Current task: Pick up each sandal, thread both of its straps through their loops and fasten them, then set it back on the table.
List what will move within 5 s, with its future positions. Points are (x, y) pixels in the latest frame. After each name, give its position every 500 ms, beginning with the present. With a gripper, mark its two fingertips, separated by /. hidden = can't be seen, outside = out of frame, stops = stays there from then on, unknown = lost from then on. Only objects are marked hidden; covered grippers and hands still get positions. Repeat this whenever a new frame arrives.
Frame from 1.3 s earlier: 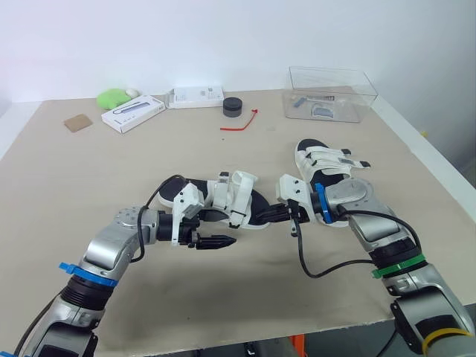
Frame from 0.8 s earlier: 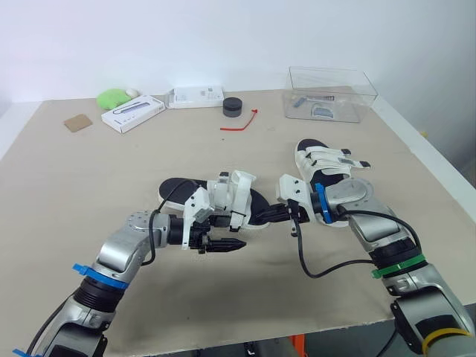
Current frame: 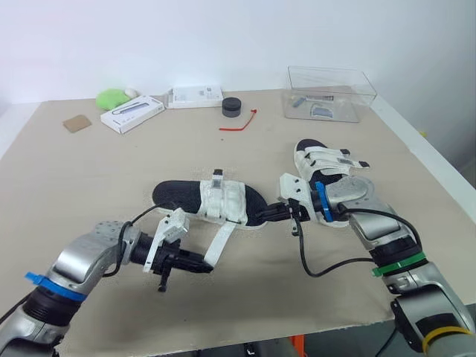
left gripper: (213, 266)/(212, 270) (203, 273)/(198, 289) (221, 227)/(213, 245) (230, 227)/(224, 239) (235, 242)/(232, 245) (237, 223)/(236, 226) (240, 203)/(239, 206) (241, 185)/(242, 189) (237, 167)/(241, 179) (232, 149)/(240, 170) (228, 145)/(234, 162)

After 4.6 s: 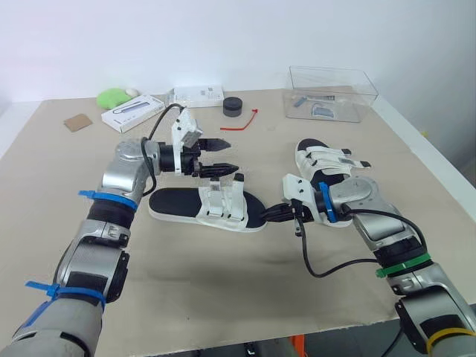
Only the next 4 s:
white sandal with black insole: (208, 208) (208, 208) (208, 208) (211, 208) (212, 208) (185, 191) (141, 163) (124, 165) (123, 167)
left gripper: (231, 145)/(239, 168) (228, 145)/(232, 160) (224, 146)/(225, 152) (203, 159)/(207, 178) (208, 174)/(211, 198) (191, 165)/(192, 179) (142, 141)/(145, 146) (123, 146)/(129, 150) (116, 164)/(138, 181)
right gripper: (260, 215)/(262, 219) (260, 214)/(262, 219) (260, 214)/(262, 218) (274, 180)/(269, 200) (283, 163)/(273, 196) (280, 166)/(270, 200) (276, 165)/(265, 198) (270, 161)/(260, 192) (284, 175)/(273, 206)

